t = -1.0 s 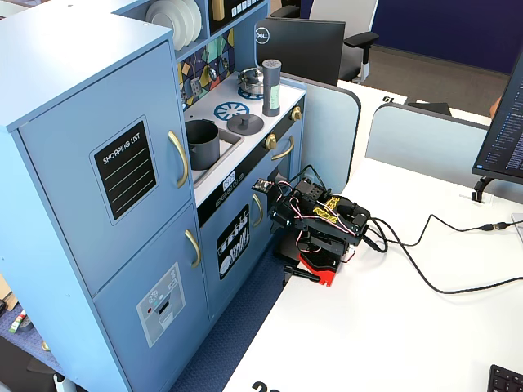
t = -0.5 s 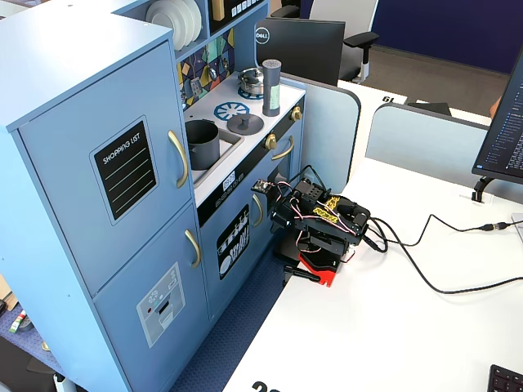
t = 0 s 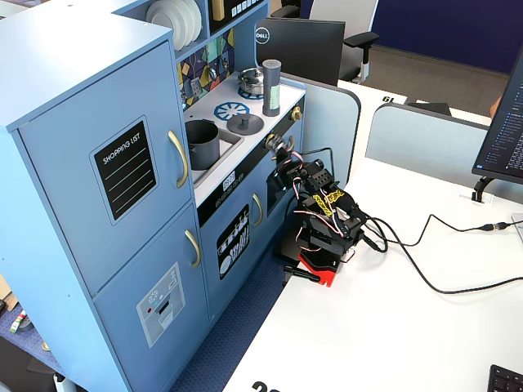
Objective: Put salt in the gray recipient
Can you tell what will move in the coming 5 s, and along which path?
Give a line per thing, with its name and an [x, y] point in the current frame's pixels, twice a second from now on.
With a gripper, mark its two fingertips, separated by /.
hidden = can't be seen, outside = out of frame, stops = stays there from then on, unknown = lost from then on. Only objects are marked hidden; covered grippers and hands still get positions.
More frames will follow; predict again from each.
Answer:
gray salt shaker with green label: [271, 88] [271, 88] [271, 88] [271, 88] [269, 85] [265, 72] [231, 78] [201, 94] [192, 96] [192, 96] [190, 105]
black robot gripper: [268, 189]/[272, 188] [282, 125]/[293, 124] [264, 103]/[285, 104] [257, 89]/[278, 89] [256, 82]/[274, 81] [253, 66]/[271, 69] [223, 66]/[234, 79] [197, 81]/[195, 101] [195, 87]/[182, 105] [195, 86]/[182, 104] [194, 97]/[182, 113]

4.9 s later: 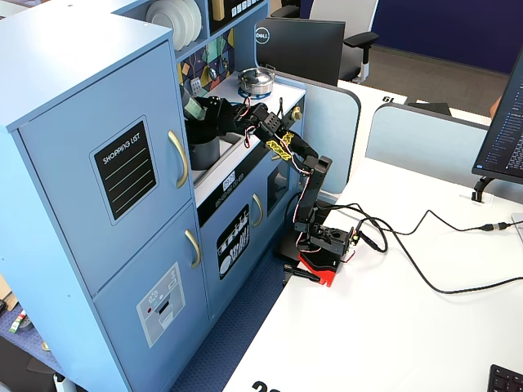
gray salt shaker with green label: [190, 105] [190, 102] [215, 93] [240, 85] [265, 76] [268, 86] [269, 87] stops
black robot gripper: [195, 98]/[182, 114] [193, 93]/[181, 110] [212, 87]/[211, 98] [232, 80]/[240, 86] [251, 73]/[269, 73] [255, 83]/[273, 83] [256, 84]/[275, 84] [258, 88]/[278, 88] [258, 115]/[278, 115] [257, 189]/[271, 190] [265, 218]/[272, 216]

